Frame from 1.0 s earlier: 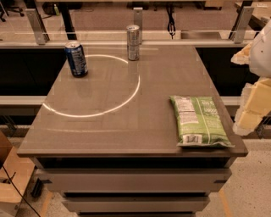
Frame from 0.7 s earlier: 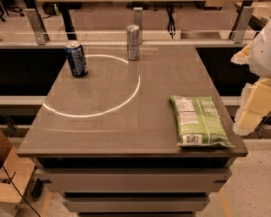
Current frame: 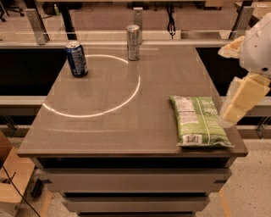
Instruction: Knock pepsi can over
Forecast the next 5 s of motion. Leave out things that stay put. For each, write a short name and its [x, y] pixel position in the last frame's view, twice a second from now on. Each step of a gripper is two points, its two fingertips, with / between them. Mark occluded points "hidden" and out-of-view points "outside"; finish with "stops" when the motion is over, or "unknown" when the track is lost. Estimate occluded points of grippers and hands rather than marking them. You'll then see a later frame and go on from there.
robot gripper with yellow fingers: [223, 124]/[219, 53] [200, 114]/[198, 46] [199, 114]/[196, 45] [179, 112]/[182, 49] [149, 108]/[157, 52] [135, 103]/[146, 51] [122, 99]/[136, 50] [109, 94]/[127, 49] [94, 88]/[119, 49] [83, 84]/[111, 49] [74, 80]/[102, 48]

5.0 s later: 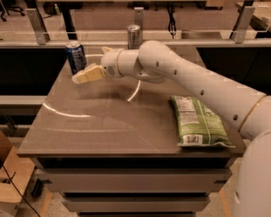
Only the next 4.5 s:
blue Pepsi can: [77, 59] [77, 59] [77, 59] [77, 59] [77, 58] [87, 57] [100, 63] [110, 71] [115, 75] [115, 83]
robot gripper with yellow fingers: [74, 80]/[102, 48] [68, 78]/[95, 49] [64, 74]/[89, 48] [63, 67]/[82, 48] [64, 59]/[77, 47] [75, 60]/[86, 46] [89, 69]/[99, 53] [102, 80]/[109, 62] [107, 86]/[113, 68] [107, 97]/[108, 66]

